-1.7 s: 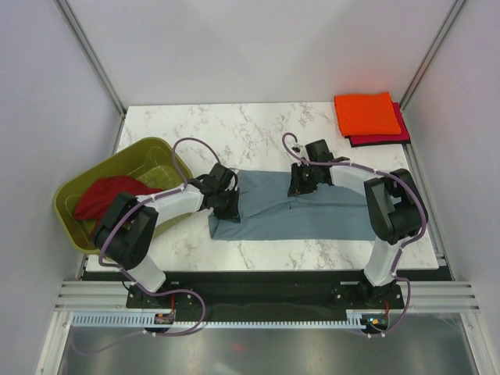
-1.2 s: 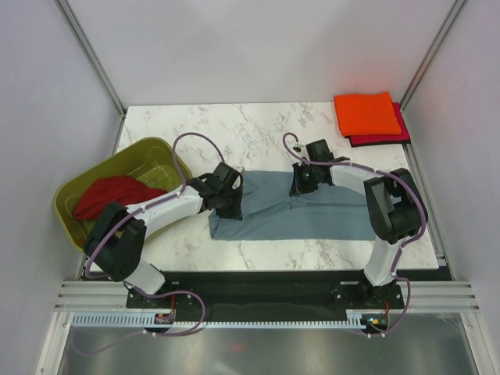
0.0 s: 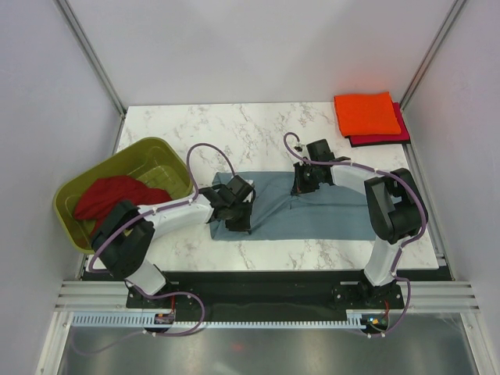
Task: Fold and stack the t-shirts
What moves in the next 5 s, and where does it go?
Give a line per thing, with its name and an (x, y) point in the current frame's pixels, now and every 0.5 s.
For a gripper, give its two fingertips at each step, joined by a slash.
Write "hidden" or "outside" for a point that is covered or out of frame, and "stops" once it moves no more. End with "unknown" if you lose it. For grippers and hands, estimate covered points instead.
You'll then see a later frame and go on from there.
robot's left gripper: (250, 233)/(250, 233) (244, 232)/(244, 232) (239, 219)/(249, 220) (238, 218)/(245, 217) (236, 219)/(245, 219) (243, 220)/(243, 220) (238, 218)/(244, 219) (239, 218)/(245, 219) (241, 220)/(241, 220) (241, 216)/(241, 216) (241, 215)/(241, 215)
robot's right gripper: (293, 193)/(293, 193) (296, 194)/(296, 194) (297, 189)/(300, 189) (283, 186)/(287, 185) (271, 187)/(277, 185) (275, 187)/(275, 187) (275, 182)/(275, 182) (272, 183)/(277, 181) (272, 184)/(276, 183) stops

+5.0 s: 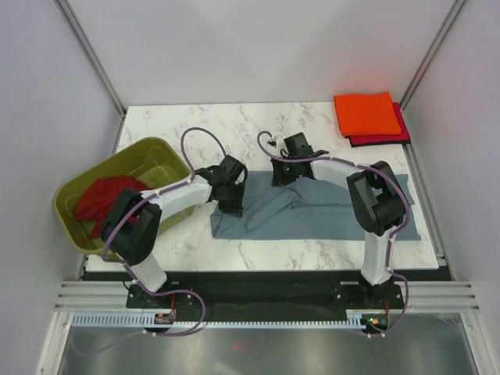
grey-blue t-shirt: (311, 206) (311, 206) (311, 206) (311, 206) (311, 206) (311, 202) (308, 192) (305, 185) (305, 185) (305, 183) (302, 169)
robot's left gripper: (241, 215)/(241, 215) (241, 215)/(241, 215) (239, 209)/(239, 209) (237, 203)/(237, 203) (238, 181)/(240, 181) (237, 180)/(238, 180) (244, 136)/(246, 135) (240, 127)/(240, 127) (249, 181)/(249, 181) (252, 173)/(252, 173) (254, 143)/(254, 143)
robot's right gripper: (274, 184)/(274, 184) (274, 182)/(274, 182) (274, 182)/(274, 182) (276, 182)/(276, 182) (281, 163)/(288, 162) (295, 157)/(302, 156) (309, 147)/(315, 147) (311, 146)/(318, 145) (312, 148)/(319, 147) (313, 148)/(320, 147) (310, 145)/(317, 145)

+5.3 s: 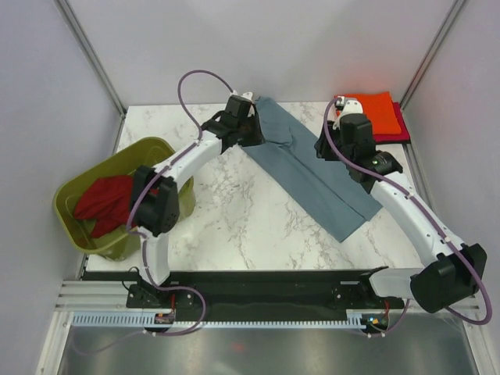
grey-blue t-shirt: (302, 166) (302, 166) (302, 166) (302, 166) (294, 174) (281, 188) (273, 193) (273, 193) (273, 192) (271, 176) (270, 163)
robot's left gripper: (262, 143)/(265, 142) (291, 231)/(302, 228) (322, 250)/(333, 245) (331, 245)/(342, 239) (314, 252)/(314, 252) (252, 275)/(252, 275) (239, 272)/(239, 272) (240, 272)/(240, 272) (240, 272)/(240, 272) (256, 217)/(256, 217) (246, 166)/(246, 166)
robot's right gripper: (316, 145)/(324, 145) (329, 148)/(337, 149) (338, 152)/(346, 152) (338, 152)/(347, 153) (336, 161)/(345, 161) (321, 229)/(329, 230) (315, 247)/(324, 250) (314, 260)/(322, 263) (316, 264)/(316, 264) (307, 214)/(307, 214) (295, 165)/(295, 165)

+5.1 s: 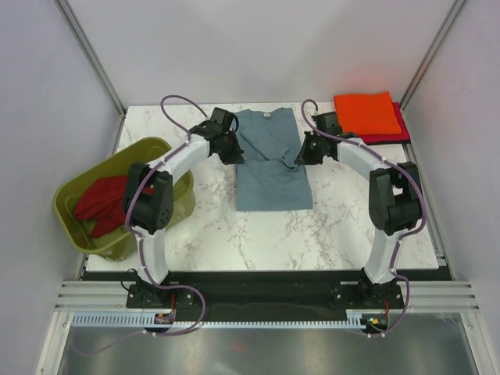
grey-blue t-shirt: (270, 160) (270, 159) (270, 159) (270, 159) (271, 160) (276, 181) stops
robot's left gripper: (244, 162)/(244, 162) (239, 160)/(241, 159) (240, 162)/(249, 160) (235, 201)/(245, 200) (243, 207)/(243, 207) (240, 232)/(245, 232) (241, 194)/(249, 195) (243, 188)/(246, 188) (243, 177)/(251, 178) (233, 226)/(246, 225) (238, 238)/(249, 236)
robot's right gripper: (297, 162)/(297, 162) (296, 154)/(296, 154) (305, 160)/(313, 162) (303, 184)/(311, 185) (309, 198)/(309, 198) (317, 223)/(318, 224) (309, 194)/(312, 194) (301, 180)/(304, 180) (309, 173)/(315, 175) (318, 214)/(328, 219) (316, 220)/(326, 226)

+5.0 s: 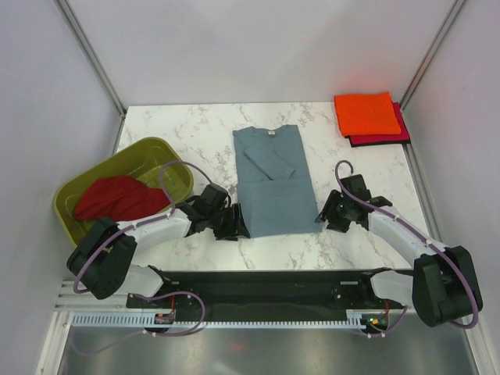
robot's left gripper: (238, 238)/(249, 236) (237, 196)/(245, 194) (238, 190)/(245, 189) (241, 188)/(241, 188) (239, 184)/(239, 184) (235, 183)/(240, 183) (238, 189)/(248, 190) (231, 239)/(244, 236) (236, 234)/(248, 229) (239, 232)/(247, 228) (244, 230)/(244, 230)
robot's right gripper: (316, 220)/(326, 226) (313, 181)/(319, 183) (306, 177)/(312, 177) (309, 179)/(309, 179) (310, 173)/(310, 173) (310, 171)/(312, 171) (315, 183)/(324, 187) (315, 217)/(324, 224) (317, 224)/(324, 232) (316, 220)/(322, 228) (317, 225)/(317, 225)

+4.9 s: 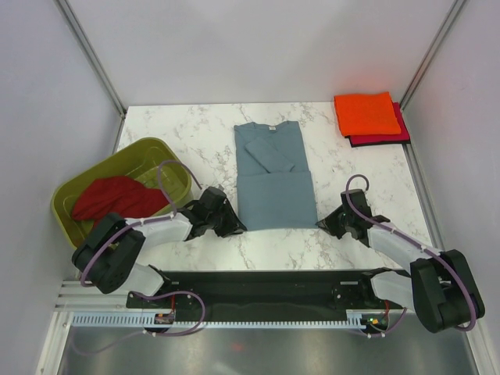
grey-blue t-shirt: (275, 177) (274, 183) (274, 188) (273, 184) (271, 174) (267, 160) (266, 156) (266, 156) (265, 157) (268, 159) (277, 170)
robot's left gripper: (242, 230)/(245, 229) (244, 232)/(244, 232) (247, 243)/(247, 243) (245, 212)/(245, 212) (236, 166)/(236, 166) (233, 136)/(233, 136) (229, 134)/(234, 132) (241, 155)/(246, 154) (237, 141)/(242, 140) (236, 141)/(241, 140) (248, 137)/(254, 137)
robot's right gripper: (318, 224)/(318, 224) (322, 225)/(322, 225) (333, 223)/(333, 223) (331, 194)/(331, 194) (310, 151)/(310, 151) (300, 125)/(300, 125) (296, 129)/(304, 134) (292, 161)/(302, 164) (294, 175)/(298, 176) (296, 174)/(297, 175) (305, 195)/(306, 195)

